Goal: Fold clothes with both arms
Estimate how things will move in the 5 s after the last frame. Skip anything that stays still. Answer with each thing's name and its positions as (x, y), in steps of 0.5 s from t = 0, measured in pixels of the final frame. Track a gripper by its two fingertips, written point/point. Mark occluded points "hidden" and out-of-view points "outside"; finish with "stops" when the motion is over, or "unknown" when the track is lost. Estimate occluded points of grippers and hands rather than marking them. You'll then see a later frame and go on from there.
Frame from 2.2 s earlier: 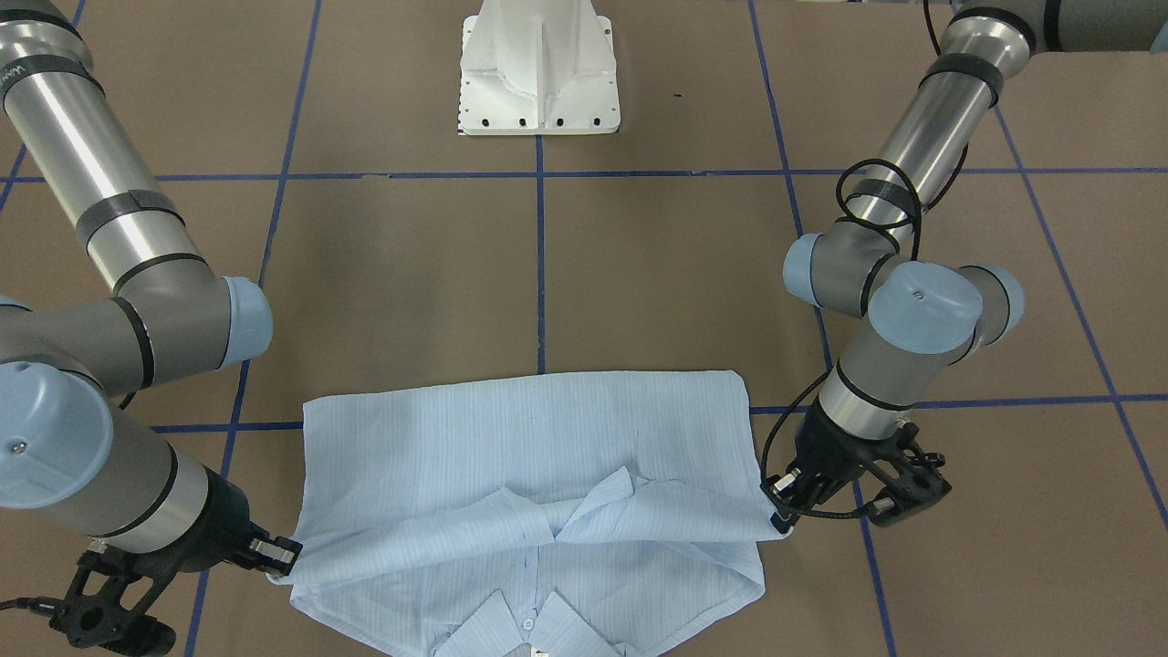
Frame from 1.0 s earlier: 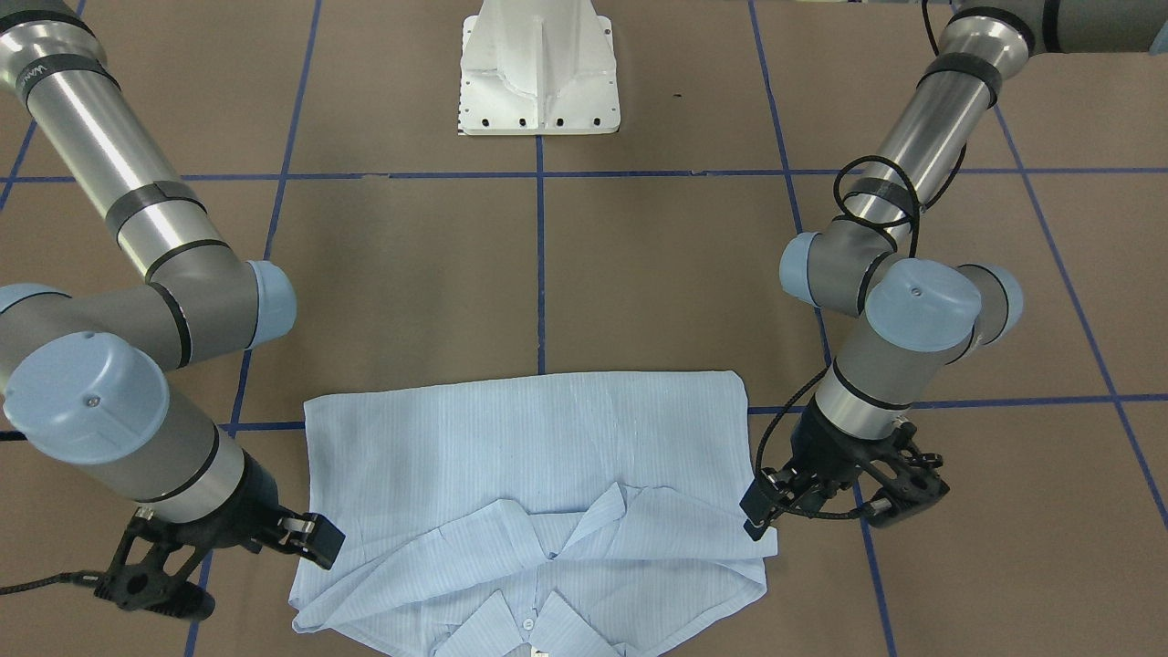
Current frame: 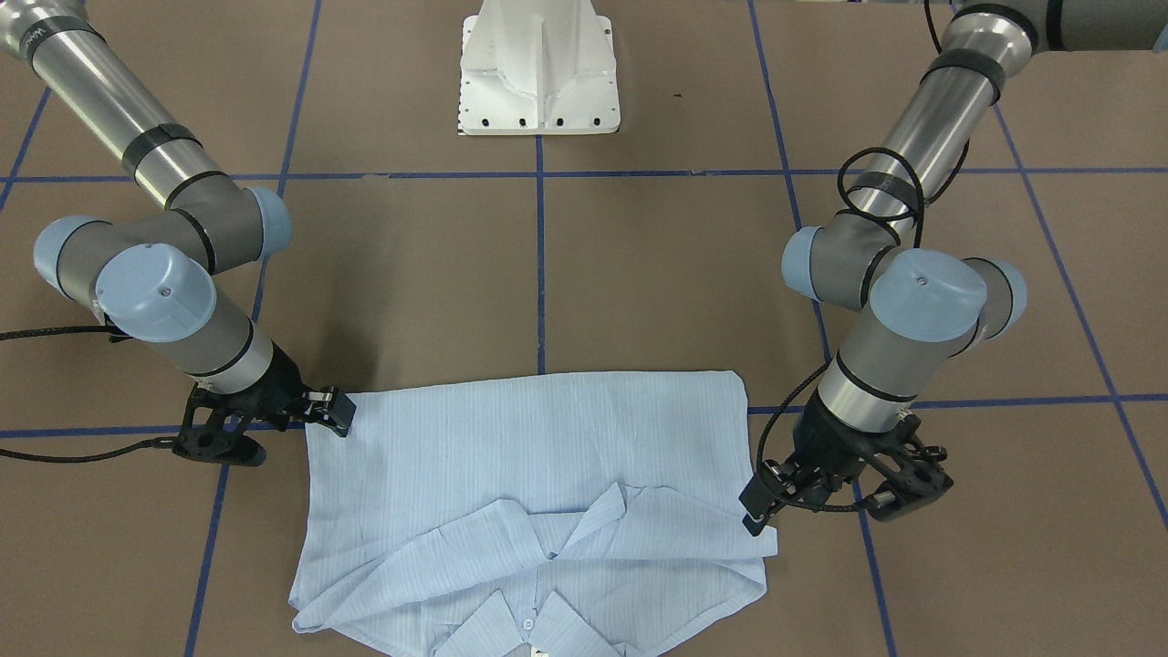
light blue collared shirt: (529, 520) (512, 508) (495, 495) (473, 466) (435, 377) (396, 288) (385, 262) stops
robot's left gripper: (806, 509)/(750, 529) (808, 508)/(752, 528) (808, 508)/(752, 528) (809, 501)/(753, 520) (805, 488)/(751, 507) (801, 483)/(748, 502) (771, 461)/(716, 475) (650, 337)/(592, 344) (593, 284)/(541, 294) (588, 291)/(540, 303) (585, 297)/(542, 307)
robot's right gripper: (345, 432)/(289, 427) (341, 424)/(314, 422) (317, 413)/(316, 413) (282, 339)/(281, 339) (289, 195)/(288, 195) (341, 79)/(341, 79) (373, 69)/(352, 77) (373, 110)/(317, 132) (355, 159)/(297, 177) (362, 166)/(303, 184) (360, 167)/(302, 186)

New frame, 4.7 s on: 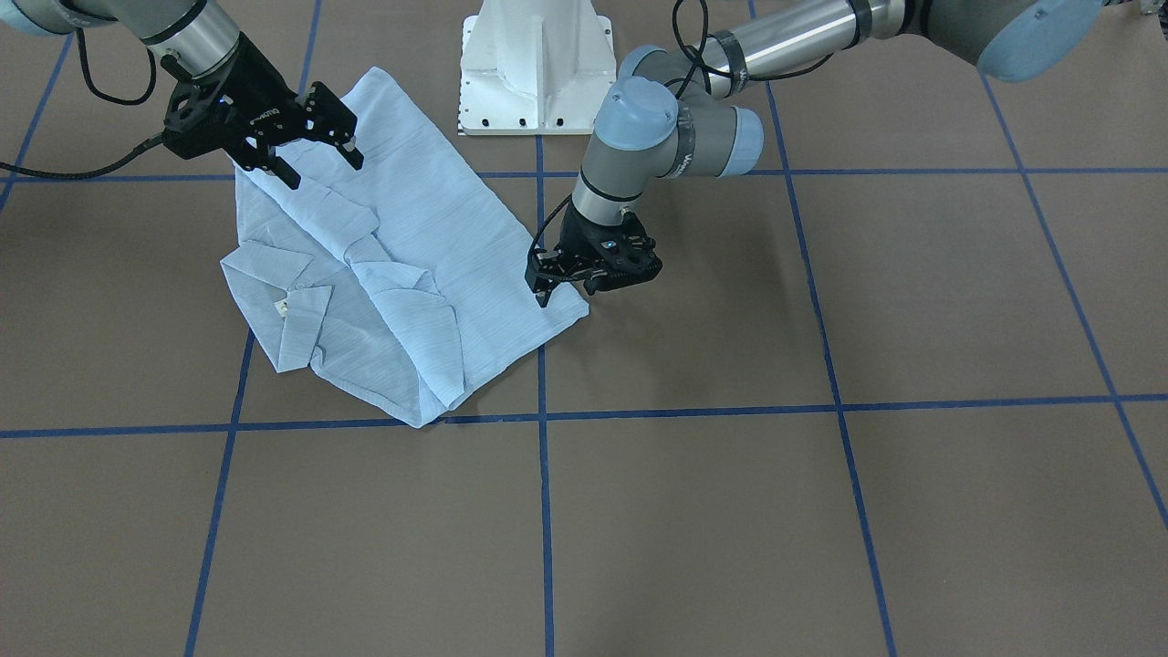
light blue collared shirt: (385, 259) (385, 259) (386, 260) (402, 270) (436, 306) (469, 343) (489, 367) stops
robot's left gripper: (585, 293)/(540, 304) (583, 299)/(544, 308) (558, 300)/(556, 300) (580, 326)/(580, 326) (627, 400)/(627, 401) (622, 482)/(621, 482) (615, 526)/(614, 526) (632, 530)/(600, 536) (714, 458)/(652, 465) (738, 360)/(673, 362) (735, 345)/(671, 346)
robot's right gripper: (360, 167)/(302, 185) (360, 168)/(301, 187) (359, 171)/(300, 189) (357, 175)/(298, 193) (362, 185)/(304, 202) (370, 190)/(312, 207) (371, 190)/(312, 207) (375, 201)/(316, 217) (400, 223)/(340, 237) (460, 219)/(400, 229) (466, 216)/(408, 226)

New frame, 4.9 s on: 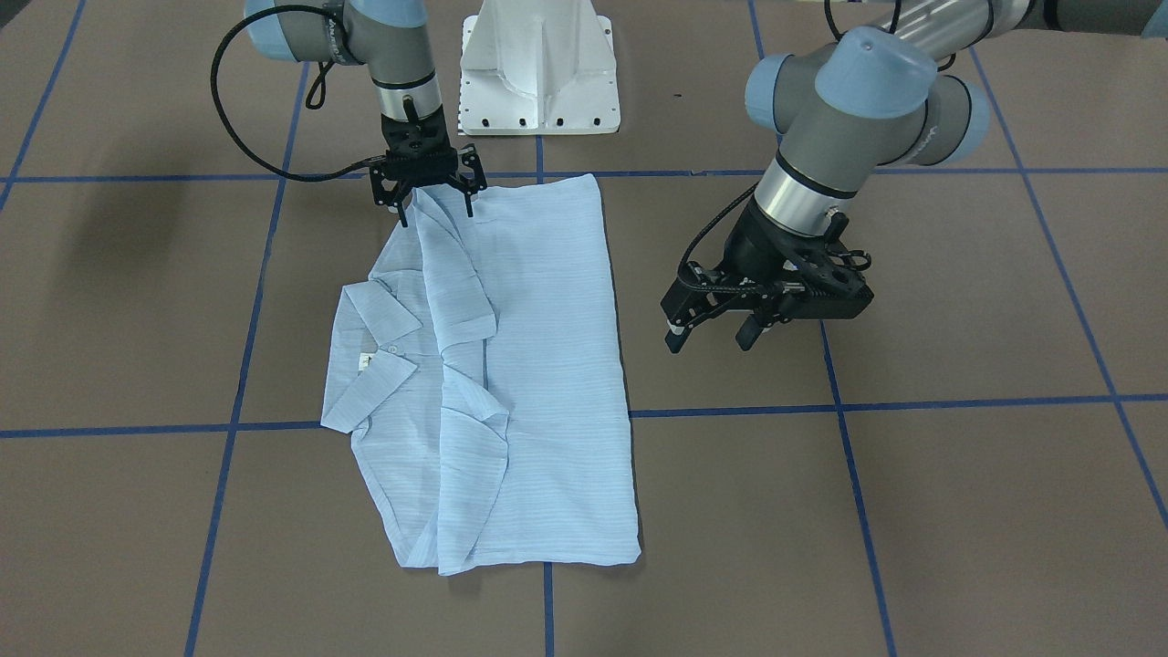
robot's left gripper: (737, 346)/(672, 347) (730, 342)/(666, 343) (724, 342)/(660, 342) (720, 341)/(656, 341) (708, 335)/(644, 335) (698, 330)/(635, 330) stops
robot's right gripper: (468, 216)/(409, 225) (462, 218)/(404, 228) (455, 220)/(398, 230) (448, 224)/(390, 234) (399, 243)/(339, 252) (322, 253)/(255, 261) (382, 267)/(314, 281) (444, 309)/(378, 323) (442, 314)/(379, 327) (431, 316)/(368, 329) (366, 338)/(299, 352)

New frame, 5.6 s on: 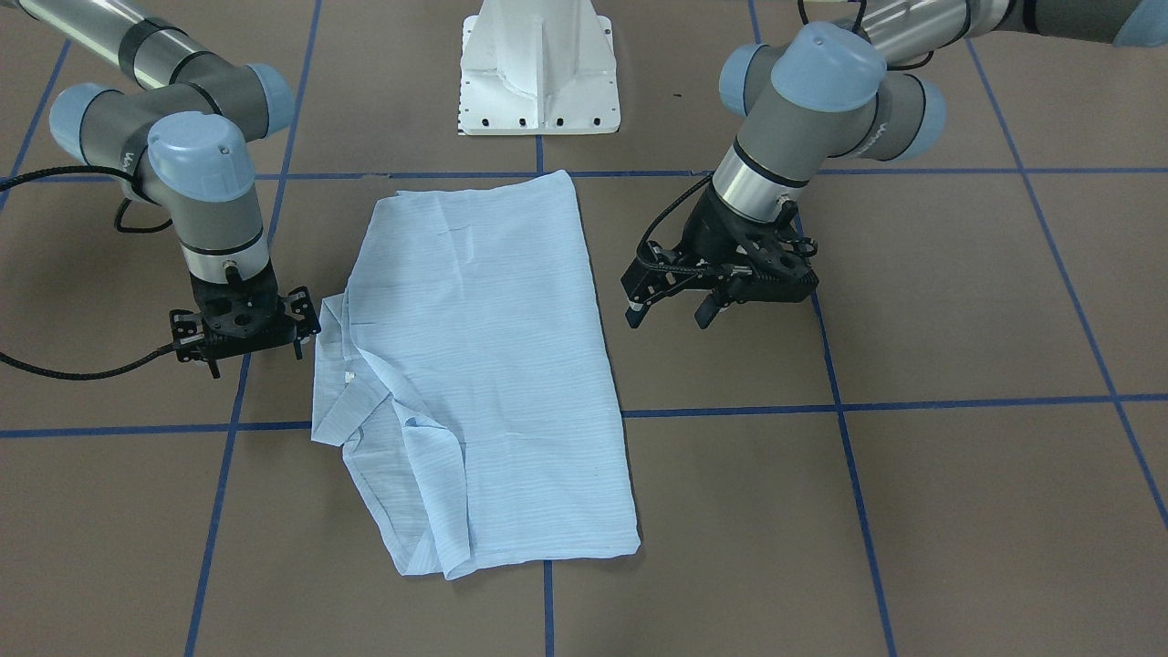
robot's left gripper: (696, 326)/(632, 325) (697, 327)/(633, 326) (697, 326)/(633, 324) (698, 326)/(634, 325) (696, 326)/(632, 324) (689, 325)/(625, 323) (684, 325)/(619, 322) (684, 322)/(619, 319) (633, 241)/(575, 237) (579, 168)/(527, 172) (576, 162)/(529, 169)
robot's right gripper: (297, 356)/(222, 374) (364, 377)/(289, 400) (428, 385)/(360, 410) (451, 388)/(387, 415) (441, 408)/(376, 435) (378, 444)/(306, 470) (279, 487)/(196, 518) (326, 447)/(248, 479) (318, 355)/(244, 379) (306, 305)/(234, 323) (306, 290)/(235, 307)

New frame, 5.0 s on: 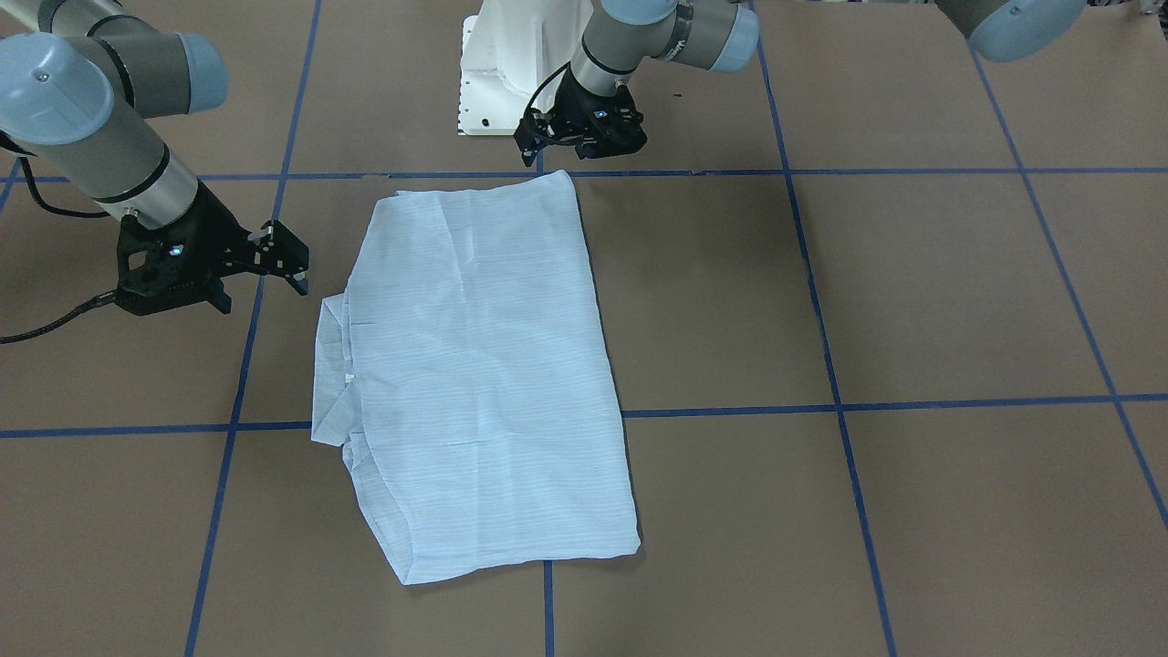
robot's left gripper: (576, 162)/(529, 170) (575, 172)/(533, 180) (570, 179)/(537, 187) (555, 185)/(545, 187) (551, 189)/(550, 189) (563, 187)/(540, 192) (578, 182)/(530, 191) (575, 184)/(528, 194) (567, 188)/(531, 197) (554, 195)/(542, 198) (551, 202)/(550, 202)
robot's right gripper: (306, 290)/(235, 307) (309, 289)/(238, 306) (309, 289)/(239, 306) (308, 289)/(238, 306) (313, 288)/(243, 303) (334, 278)/(267, 289) (337, 278)/(269, 289) (338, 278)/(270, 289) (337, 278)/(270, 289) (337, 277)/(270, 289) (365, 267)/(300, 273)

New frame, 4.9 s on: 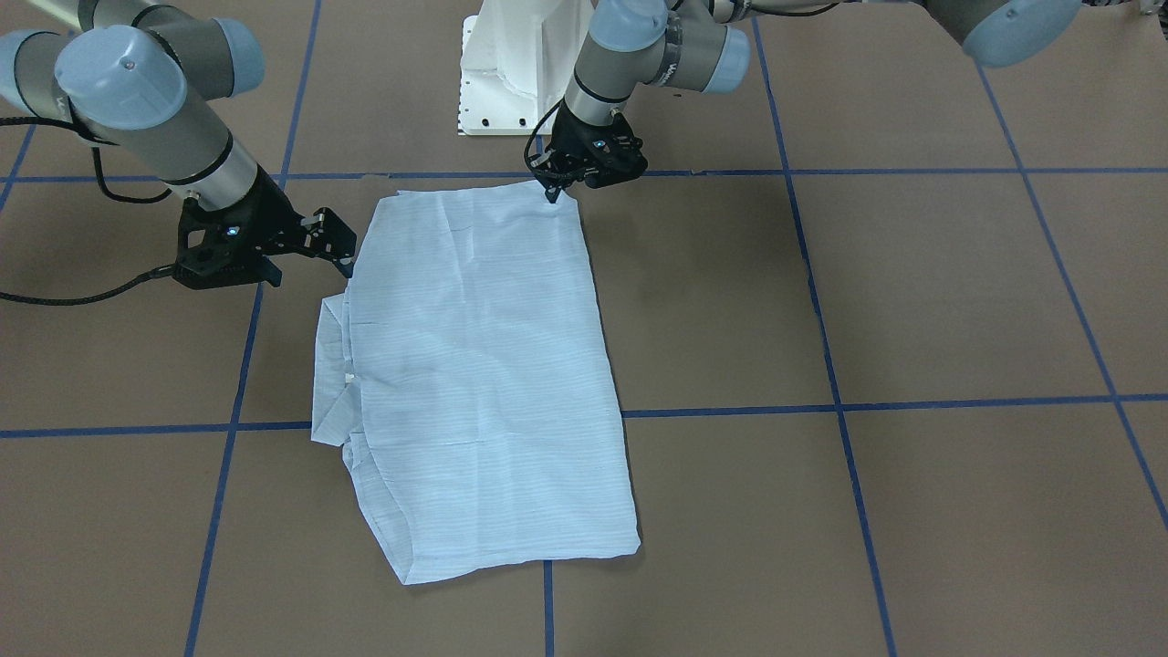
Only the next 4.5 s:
robot's right gripper: (350, 273)/(283, 282) (421, 246)/(362, 241) (444, 231)/(393, 212) (438, 223)/(390, 198) (431, 220)/(384, 195) (433, 216)/(385, 192) (435, 213)/(389, 191) (427, 213)/(398, 199) (422, 213)/(403, 203) (431, 215)/(388, 194)

